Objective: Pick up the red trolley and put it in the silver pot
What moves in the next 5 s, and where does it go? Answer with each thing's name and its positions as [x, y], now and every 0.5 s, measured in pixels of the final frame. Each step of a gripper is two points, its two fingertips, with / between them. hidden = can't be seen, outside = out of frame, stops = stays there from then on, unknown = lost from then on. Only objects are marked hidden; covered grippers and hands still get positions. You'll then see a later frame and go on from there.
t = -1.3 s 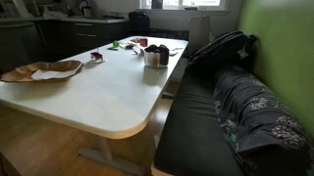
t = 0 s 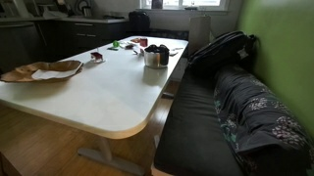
red toy trolley: [97, 57] [97, 57] [97, 57] [97, 57] [97, 57] [97, 57] [97, 57] [97, 57] [97, 57] [96, 56] [97, 50]
gripper: [66, 12]/[63, 12] [78, 20]/[74, 15] [88, 42]/[82, 35] [94, 41]/[89, 34] [101, 57]/[96, 51] [101, 58]/[96, 52] [99, 55]/[93, 49] [101, 56]/[96, 51] [102, 58]/[100, 56] [100, 57]/[99, 57] [101, 51]/[101, 51]

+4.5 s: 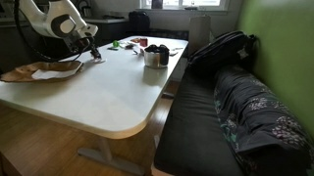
red toy trolley: [96, 56] [98, 49] [102, 45] [126, 26] [140, 22] [146, 26] [151, 31] [153, 36] [153, 37] [155, 39] [156, 41]
gripper: [100, 57]/[99, 57] [101, 51]/[101, 50] [105, 47]/[105, 47] [130, 23]/[130, 23] [141, 20]/[141, 19] [154, 26]/[153, 25] [159, 30]/[159, 30] [156, 36]/[155, 36] [155, 36]/[155, 36] [160, 38]/[160, 37] [163, 39]/[162, 39]

